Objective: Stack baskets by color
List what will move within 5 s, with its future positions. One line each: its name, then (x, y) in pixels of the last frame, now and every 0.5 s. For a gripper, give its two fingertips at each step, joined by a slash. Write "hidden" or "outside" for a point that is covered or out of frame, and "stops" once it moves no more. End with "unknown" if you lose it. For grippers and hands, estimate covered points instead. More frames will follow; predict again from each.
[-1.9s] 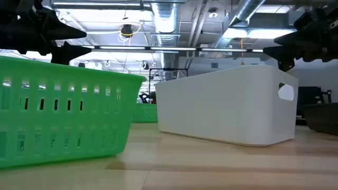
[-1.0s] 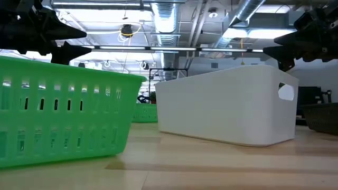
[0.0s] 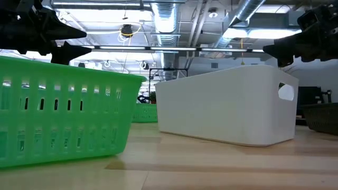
robot's left gripper: (91, 51)/(87, 38) (92, 52)/(89, 39) (92, 49)/(90, 36) (91, 21)/(86, 3) (90, 29)/(93, 15) (84, 40)/(89, 27) (82, 39)/(88, 28) (80, 25)/(86, 14) (79, 27)/(86, 17) stops
robot's right gripper: (274, 44)/(262, 51) (274, 39)/(263, 50) (273, 24)/(262, 41) (266, 12)/(260, 30) (238, 42)/(242, 54) (209, 63)/(216, 71) (200, 89)/(212, 91) (193, 90)/(205, 92) (192, 89)/(204, 92) (192, 95)/(202, 98) (189, 104)/(198, 106)

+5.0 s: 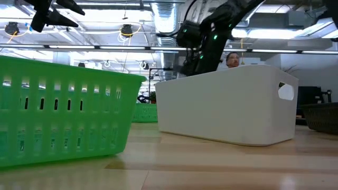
white plastic bin: hidden hidden hidden (168, 59) (126, 70) (110, 70) (103, 69) (108, 82) (126, 89) (133, 93) (142, 99)
white plastic bin: hidden hidden hidden hidden hidden hidden hidden hidden (128, 107) (135, 107) (142, 108)
green slotted basket: (151, 113) (151, 113) (151, 113) (151, 113) (151, 113) (151, 113) (151, 113) (153, 113) (157, 113) hidden hidden
robot's left gripper: (79, 27)/(86, 17) (80, 29)/(86, 19) (79, 29)/(86, 19) (80, 25)/(87, 15) (77, 11)/(83, 1) stops
robot's right gripper: (189, 104)/(198, 106) (194, 112)/(195, 112) (194, 90)/(194, 90) (146, 50)/(146, 50) (107, 53)/(107, 53) (94, 46)/(94, 46) (87, 46)/(87, 46) (93, 63)/(93, 64) (103, 78)/(103, 78) (109, 82)/(109, 82) (118, 89)/(119, 89)

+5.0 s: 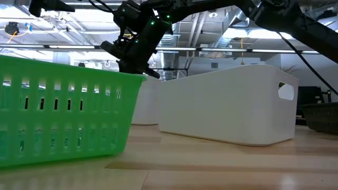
white plastic bin: (227, 106) (227, 106) (227, 106) (227, 106) (227, 106) (228, 106) (211, 87) (190, 65) (161, 52) (147, 54) (146, 66)
robot's left gripper: (76, 12)/(83, 3) (76, 12)/(83, 3) (77, 12)/(83, 3) (78, 12)/(84, 2) (77, 14)/(83, 4) (76, 17)/(82, 7) (75, 20)/(81, 10) stops
robot's right gripper: (118, 89)/(119, 89) (112, 83)/(121, 87) (158, 56)/(169, 61) (194, 22)/(212, 35) (203, 81)/(220, 83) (201, 101)/(212, 100) (187, 87)/(187, 87) (170, 41)/(170, 41) (146, 42)/(146, 42) (134, 41)/(134, 41) (134, 59)/(134, 59)

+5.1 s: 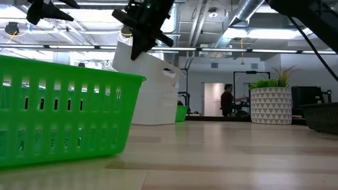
white plastic bin: (146, 69) (148, 71) (152, 74) (154, 75) (156, 86) (156, 88) (156, 88) (156, 88) (156, 88) (156, 88) (134, 88)
white plastic bin: (148, 101) (151, 101) (154, 101) (156, 101) (156, 101) (156, 101) (156, 101) (156, 101) (156, 101) (156, 101) (134, 101)
white plastic bin: (148, 108) (151, 108) (154, 108) (156, 108) (156, 108) (156, 108) (156, 108) (156, 108) (156, 108) (156, 108) (134, 108)
robot's right gripper: (133, 59)/(133, 59) (137, 63)/(137, 63) (141, 66)/(142, 66) (140, 66)/(143, 66) (137, 65)/(144, 67) (168, 60)/(177, 60) (191, 79)/(196, 76) (202, 39)/(206, 39) (237, 26)/(241, 30) (205, 90)/(210, 93) (165, 97)/(171, 99)

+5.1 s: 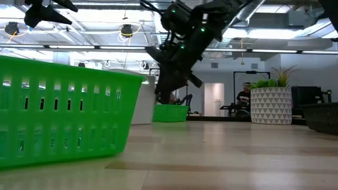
white plastic bin: (127, 88) (123, 88) (127, 88) (132, 89) (128, 89) (123, 89) (119, 89) (119, 89) (116, 89) stops
white plastic bin: (127, 101) (123, 101) (127, 101) (132, 101) (128, 101) (123, 101) (119, 101) (119, 101) (116, 101) stops
white plastic bin: (127, 108) (123, 108) (127, 108) (132, 108) (128, 108) (123, 108) (119, 108) (119, 108) (116, 108) stops
robot's left gripper: (73, 25)/(79, 14) (69, 58)/(74, 50) (83, 81)/(83, 81) (95, 97)/(95, 97) (101, 98)/(101, 98) (99, 99)/(99, 99) (87, 95)/(87, 95) (89, 68)/(89, 68) (88, 61)/(88, 61) (91, 56)/(92, 56) (94, 53)/(98, 47)
robot's right gripper: (155, 92)/(160, 95) (158, 46)/(163, 50) (171, 28)/(176, 31) (175, 40)/(180, 42) (167, 88)/(173, 88) (145, 82)/(151, 84) (149, 77)/(156, 79) (152, 90)/(158, 91) (140, 88)/(146, 90) (168, 82)/(174, 82) (167, 91)/(174, 93)

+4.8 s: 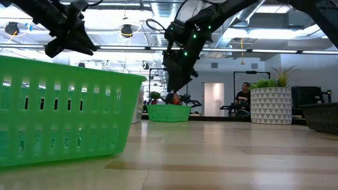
green slotted basket: (168, 113) (168, 113) (175, 113) (181, 113) (186, 113) (182, 113) (179, 113) (176, 113) stops
robot's left gripper: (93, 55)/(95, 52) (94, 51)/(99, 45) (95, 51)/(99, 44) (95, 51)/(99, 44) (95, 51)/(99, 44) (95, 51)/(99, 44) (95, 51)/(99, 45) (95, 51)/(99, 45) (95, 50)/(99, 43) (95, 50)/(98, 44) (93, 52)/(97, 46)
robot's right gripper: (167, 91)/(174, 92) (164, 92)/(169, 93) (166, 104)/(172, 104) (176, 109)/(180, 109) (201, 104)/(199, 102) (221, 97)/(226, 92) (209, 109)/(213, 107) (190, 104)/(194, 103) (191, 76)/(195, 76) (158, 67)/(173, 74) (143, 86)/(162, 94)

